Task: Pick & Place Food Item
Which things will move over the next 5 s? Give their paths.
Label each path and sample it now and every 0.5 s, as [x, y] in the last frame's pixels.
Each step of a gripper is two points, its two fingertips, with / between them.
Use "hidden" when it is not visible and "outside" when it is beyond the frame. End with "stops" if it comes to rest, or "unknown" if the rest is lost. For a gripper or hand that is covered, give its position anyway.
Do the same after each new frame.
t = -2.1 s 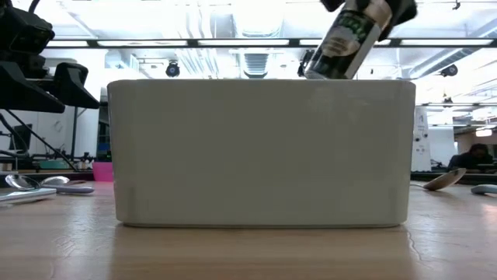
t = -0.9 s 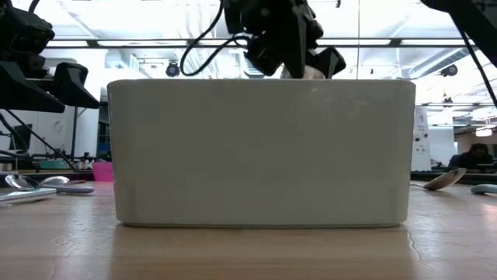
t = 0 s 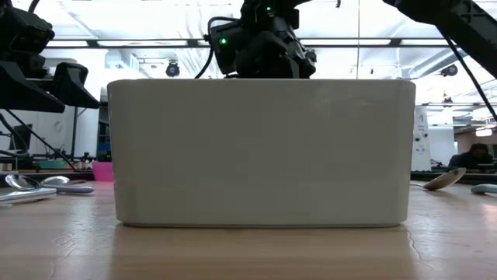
robot's right gripper: [300, 119]/[324, 131] [298, 116]/[321, 129] [293, 115]/[320, 132] [293, 89]/[319, 108] [300, 17]/[325, 37] [361, 24]/[391, 36] [423, 61]/[465, 65] [466, 96]/outside [486, 160]/outside [494, 191]/outside [494, 199]/outside

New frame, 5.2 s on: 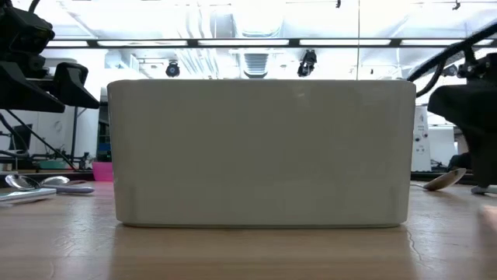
grey-handled spoon: [491, 190] [491, 190] [491, 190] [491, 190] [488, 190] [482, 173] [475, 146] [435, 70] hidden hidden [301, 20]
robot's right gripper: [480, 186]/outside [489, 187]/outside outside outside outside outside [484, 159]/[488, 160] [428, 79]/[430, 79] outside/[381, 1] outside [292, 21]/[291, 23]

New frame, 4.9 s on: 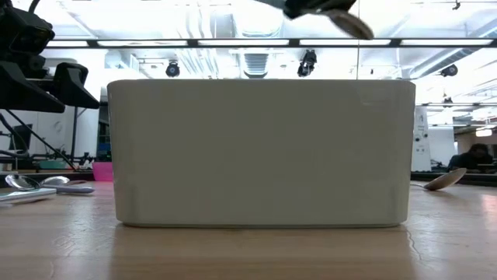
grey-handled spoon: [304, 8] [289, 70] [288, 92] [290, 104] hidden hidden hidden hidden hidden hidden hidden
robot's right gripper: [293, 7]/[292, 10] [281, 70]/[280, 72] [288, 110]/[287, 111] [285, 109]/[284, 111] [285, 117]/[284, 118] [282, 111]/[281, 117] [282, 108]/[280, 118] [268, 79]/[267, 93] outside/[293, 22] [355, 61]/[360, 71] [400, 106]/[411, 108]

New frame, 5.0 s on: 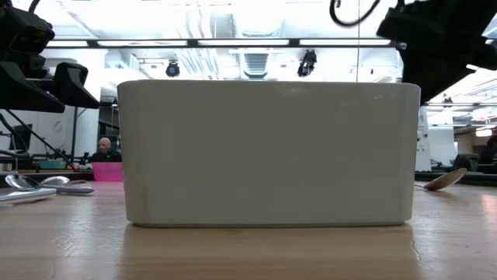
red-handled spoon: [416, 183] [416, 183] [416, 183] [416, 183] [416, 183] [417, 183] [418, 179] [410, 155] [400, 127] [383, 75] [367, 32]
robot's right gripper: [400, 106]/[411, 108] [408, 137]/[419, 134] [410, 173]/[420, 171] [412, 191]/[422, 189] [416, 193]/[421, 193] [418, 193]/[419, 193] [415, 188]/[415, 188] [401, 167]/[401, 167] [388, 136]/[389, 136] [380, 85]/[380, 85] [359, 15]/[359, 16]

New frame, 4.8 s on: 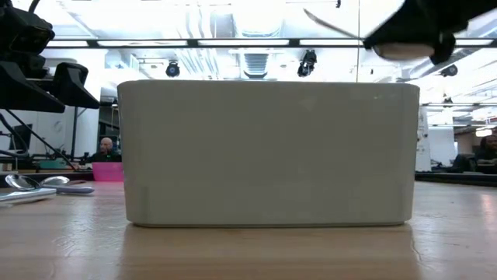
red-handled spoon: [371, 40] [361, 18] [323, 39] hidden hidden hidden hidden hidden hidden hidden hidden
robot's right gripper: [365, 45]/[365, 46] [355, 9]/[355, 10] [310, 31]/[310, 32] [295, 105]/[295, 105] [300, 137]/[300, 138] [296, 132]/[295, 136] [295, 131]/[293, 135] [278, 18]/[275, 34] outside/[338, 10] [390, 8]/[378, 20] [398, 17]/[386, 27]

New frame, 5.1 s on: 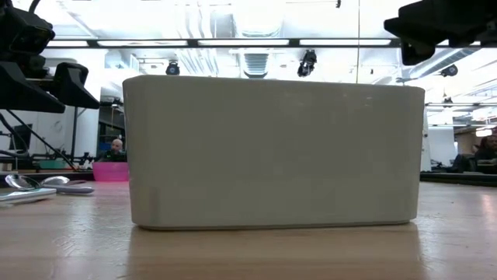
robot's left gripper: [100, 104]/[66, 109] [100, 104]/[66, 109] [100, 104]/[66, 109] [108, 89]/[93, 60] [108, 91]/[93, 62] [107, 93]/[101, 55] [71, 117]/[95, 87] outside/[31, 89] outside outside outside

